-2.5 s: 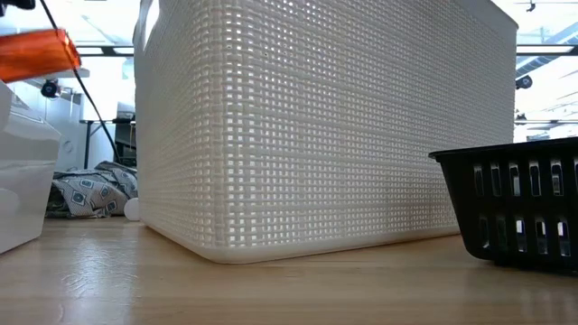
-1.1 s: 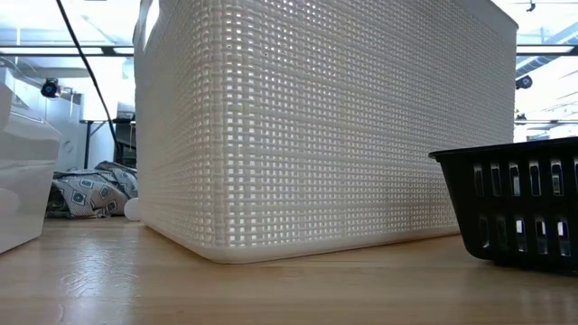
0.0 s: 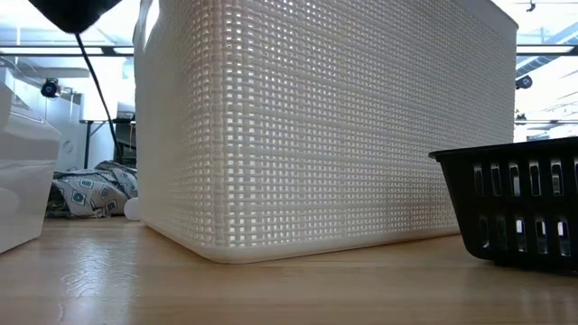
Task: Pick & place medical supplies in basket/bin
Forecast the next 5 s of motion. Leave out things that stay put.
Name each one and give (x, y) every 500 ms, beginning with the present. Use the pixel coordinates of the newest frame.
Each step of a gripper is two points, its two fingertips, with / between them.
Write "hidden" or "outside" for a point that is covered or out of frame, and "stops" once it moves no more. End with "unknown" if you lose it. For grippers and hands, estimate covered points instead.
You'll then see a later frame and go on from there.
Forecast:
orange bottle with white cap: hidden hidden hidden (144, 14) (152, 35) (175, 56) (201, 74) (259, 72) (364, 37) (360, 93) (331, 173)
smooth white plastic bin: (14, 167) (14, 167) (14, 167) (14, 167) (14, 167) hidden hidden hidden (29, 176) hidden hidden
left gripper: outside outside outside (9, 32)/(63, 36) (27, 57)/(78, 72) (102, 63)/(120, 84) (191, 63)/(169, 88) (270, 50)/(216, 81) (335, 18)/(258, 59) (258, 194)/(216, 161) (194, 294)/(194, 213)

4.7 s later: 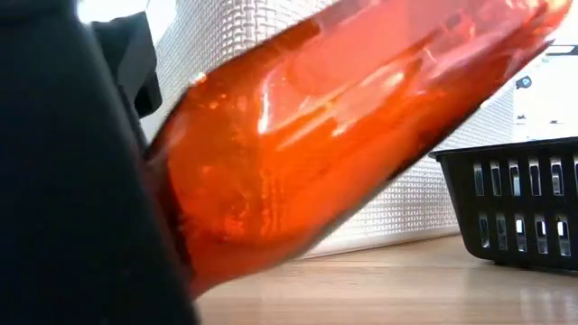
orange bottle with white cap: (330, 140) (331, 195) (333, 251) (335, 284) (340, 284) (345, 284) stops
left gripper: (190, 320)/(176, 235) (197, 276)/(206, 198) (205, 232)/(237, 162) (159, 121)/(207, 57) (45, 7)/(149, 34) outside outside outside outside outside outside

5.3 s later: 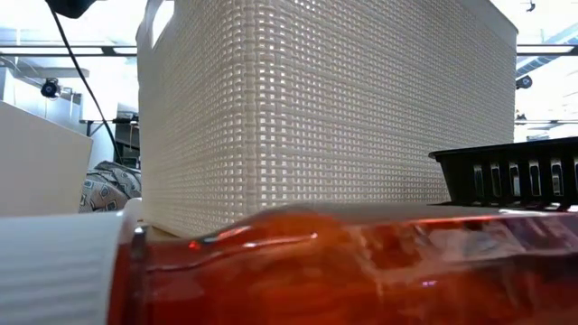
orange bottle with white cap: (348, 284) (348, 284) (348, 284) (348, 284) (348, 284) (348, 284) (346, 284) (344, 284) (341, 284) (336, 283) (332, 282)
black slotted basket: (528, 203) (528, 203) (528, 203) (528, 203) (528, 203) (528, 203) hidden hidden hidden hidden (546, 203)
right gripper: outside outside outside outside outside (426, 172)/(576, 181) (431, 191)/(576, 206) (439, 224)/(576, 247) (447, 257)/(576, 289) (449, 259)/(576, 291) (451, 261)/(576, 293)

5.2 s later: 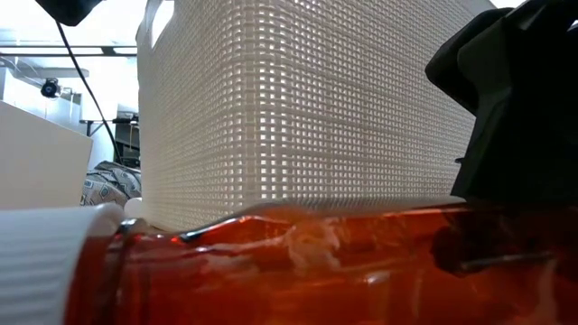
orange bottle with white cap: (330, 282) (326, 275) (385, 121) (510, 5) (566, 39) (570, 127) (571, 185) (573, 198) (573, 212) stops
right gripper: (452, 262)/(576, 293) (453, 258)/(576, 288) (486, 140)/(573, 171) (537, 32)/(573, 41) outside outside outside outside outside outside outside

